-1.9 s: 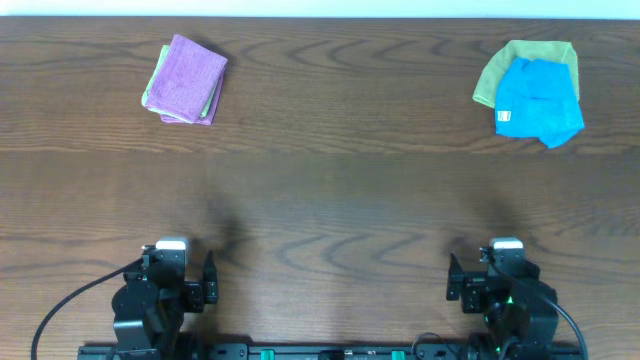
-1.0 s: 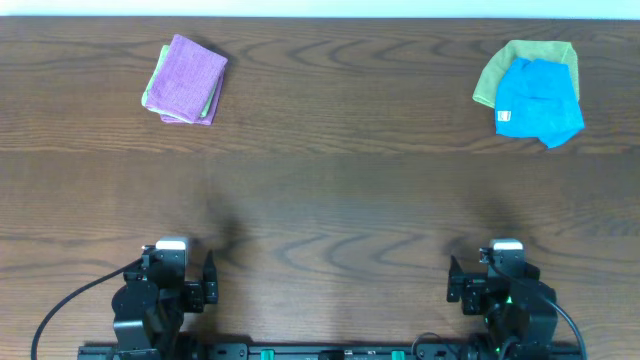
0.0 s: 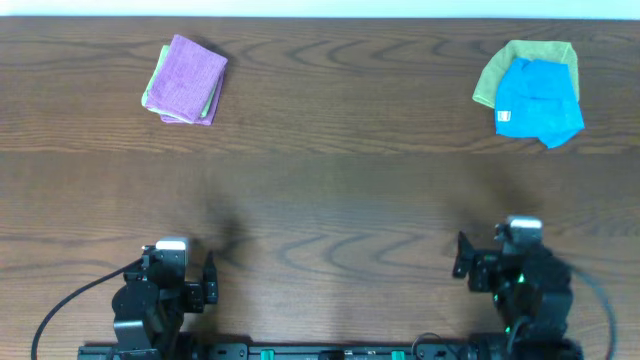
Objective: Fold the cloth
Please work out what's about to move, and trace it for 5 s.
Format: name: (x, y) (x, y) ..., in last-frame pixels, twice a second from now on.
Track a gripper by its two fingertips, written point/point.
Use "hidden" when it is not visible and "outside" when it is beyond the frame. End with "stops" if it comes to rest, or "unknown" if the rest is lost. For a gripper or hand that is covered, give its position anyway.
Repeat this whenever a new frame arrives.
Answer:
blue cloth: (538, 101) (538, 101) (538, 101) (538, 101) (538, 101) (538, 101) (538, 101) (537, 101) (514, 112) (420, 153) (343, 185)
robot's right gripper: (463, 231)/(518, 235) (496, 156)/(555, 171) (523, 106)/(577, 125) (509, 105)/(558, 120) (496, 118)/(536, 129) (490, 118)/(526, 128) (489, 120)/(517, 128) (500, 129)/(500, 129) (469, 108)/(469, 108) (360, 133)/(360, 133) (263, 186)/(279, 170)

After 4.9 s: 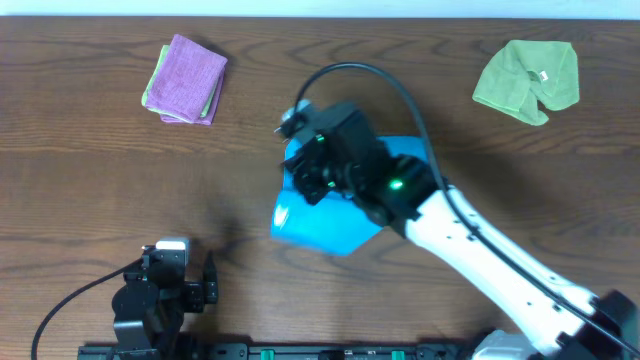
blue cloth: (342, 183) (345, 192) (345, 193) (345, 193) (345, 193) (345, 193) (345, 193) (346, 193) (348, 193) (348, 186) (332, 175)
robot's left gripper: (161, 250)/(212, 254) (161, 250)/(212, 254) (161, 250)/(212, 254) (184, 241)/(231, 250) (201, 231)/(243, 231) (237, 228)/(265, 206) (259, 227)/(286, 205) (275, 236)/(302, 214) (296, 241)/(307, 231) (310, 240)/(310, 240) (250, 155)/(251, 154)
robot's right gripper: (281, 169)/(293, 159) (283, 191)/(317, 166) (329, 186)/(376, 163) (368, 221)/(413, 205) (374, 227)/(419, 214) (388, 222)/(432, 216) (386, 223)/(428, 217) (384, 224)/(426, 217) (384, 224)/(426, 217) (386, 224)/(429, 218) (392, 235)/(436, 231)

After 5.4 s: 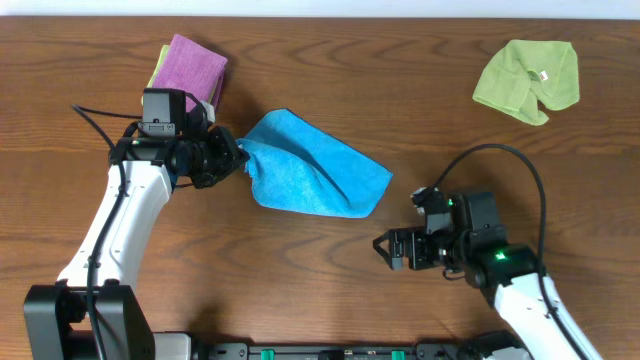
blue cloth: (309, 170) (309, 170) (309, 170) (310, 170) (320, 160) (331, 178) (337, 197) (336, 191) (347, 174) (366, 158) (368, 156)
robot's left gripper: (246, 156)/(247, 156) (247, 157)/(248, 156) (247, 159)/(248, 159) (250, 159)/(250, 159) (251, 141)/(251, 140) (272, 151)/(273, 151) (280, 167)/(281, 166) (293, 140)/(294, 140) (305, 85)/(305, 85) (367, 120)/(368, 120) (380, 145)/(381, 145)
robot's right gripper: (375, 243)/(412, 238) (361, 219)/(390, 221) (354, 201)/(374, 204) (361, 195)/(361, 195) (384, 152)/(385, 152) (391, 170)/(391, 170) (414, 197)/(418, 197) (395, 188)/(406, 189) (399, 187)/(410, 187) (425, 168)/(442, 169) (420, 187)/(441, 188)

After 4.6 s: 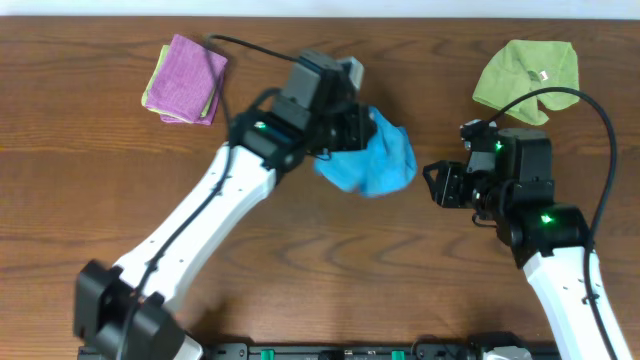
blue cloth: (370, 155) (367, 157) (365, 158) (362, 160) (364, 158) (365, 157) (366, 156) (363, 154) (357, 157) (356, 169) (354, 182)
robot's left gripper: (375, 135)/(376, 135) (379, 144)/(380, 144) (368, 135)/(369, 135) (358, 128)/(359, 128) (345, 121)/(346, 121) (346, 125)/(346, 124) (346, 125)/(347, 125) (345, 125)/(346, 125) (330, 115)/(330, 115) (320, 140)/(321, 140) (317, 150)/(318, 150)
robot's right gripper: (425, 171)/(442, 172) (416, 189)/(438, 188) (381, 207)/(403, 199) (370, 196)/(392, 189) (354, 202)/(375, 197) (351, 198)/(373, 194) (360, 193)/(367, 192) (368, 190)/(368, 190) (402, 177)/(402, 177) (422, 182)/(422, 182) (433, 184)/(433, 184)

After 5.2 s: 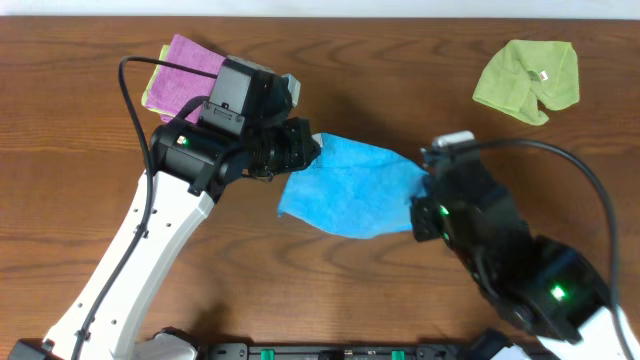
blue cloth: (353, 187) (338, 170) (343, 160) (347, 150) (348, 148) (348, 148) (348, 148) (348, 148) (348, 148) (350, 148) (341, 152)
robot's left gripper: (318, 151)/(319, 151) (305, 138)/(306, 138) (304, 116)/(305, 115) (262, 115)/(303, 105) (236, 143)/(277, 127) (252, 175)/(286, 155) (257, 191)/(289, 168) (262, 190)/(293, 167) (279, 187)/(304, 170) (290, 180)/(292, 179) (275, 192)/(293, 179)
robot's right gripper: (423, 178)/(423, 178) (393, 143)/(393, 143) (388, 90)/(388, 90) (374, 88)/(414, 80) (416, 133)/(462, 136) (423, 152)/(458, 163) (415, 155)/(452, 167) (412, 155)/(448, 167) (410, 155)/(446, 167) (409, 161)/(445, 175) (410, 165)/(447, 179)

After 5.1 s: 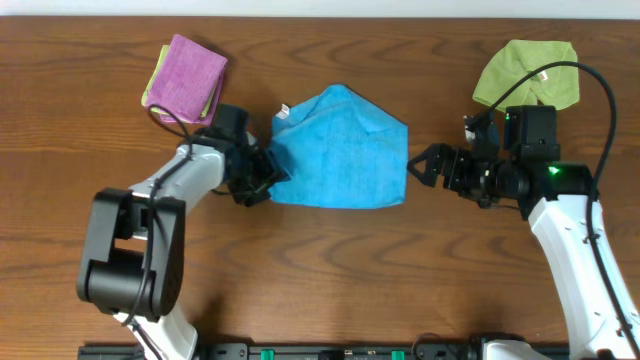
robot's left gripper: (269, 193)/(286, 178) (266, 192)/(278, 181) (258, 193)/(275, 179) (250, 190)/(270, 176) (258, 189)/(274, 177) (288, 188)/(288, 187) (274, 189)/(274, 188) (276, 188)/(277, 187) (280, 189)/(280, 189) (282, 187)/(282, 187) (277, 146)/(278, 146)
robot's right gripper: (410, 165)/(447, 179) (410, 165)/(447, 179) (410, 165)/(447, 179) (410, 165)/(447, 179) (410, 165)/(447, 179) (410, 167)/(447, 181) (401, 196)/(430, 209) (376, 202)/(402, 218) (362, 199)/(377, 210) (376, 203)/(376, 203) (396, 137)/(396, 137)

